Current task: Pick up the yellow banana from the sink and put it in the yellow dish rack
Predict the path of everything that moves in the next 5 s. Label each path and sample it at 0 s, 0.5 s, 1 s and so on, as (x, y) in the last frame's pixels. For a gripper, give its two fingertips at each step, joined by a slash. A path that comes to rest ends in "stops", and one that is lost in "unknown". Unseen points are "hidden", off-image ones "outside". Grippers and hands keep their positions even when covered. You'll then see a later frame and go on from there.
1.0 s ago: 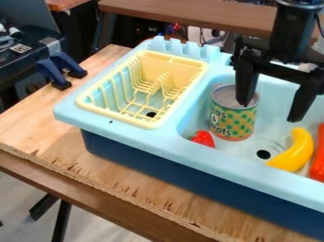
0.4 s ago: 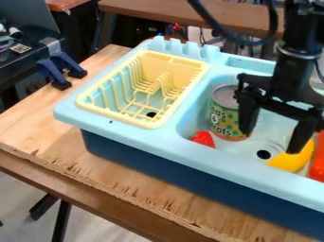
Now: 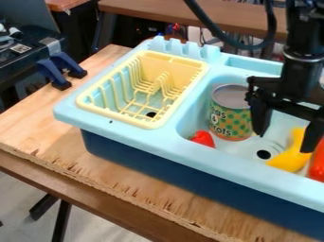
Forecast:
yellow banana: (295, 153) (295, 153) (293, 152) (286, 151) (266, 134) (234, 94) (188, 86) (148, 89) (143, 96) (140, 103) (145, 110)
black robot gripper: (260, 135)/(306, 152) (266, 143)/(310, 159) (268, 151)/(308, 166) (267, 158)/(300, 170) (251, 141)/(280, 153) (224, 98)/(254, 108) (180, 89)/(208, 99) (141, 91)/(166, 100) (135, 99)/(160, 108) (131, 107)/(155, 114) (131, 116)/(158, 121)

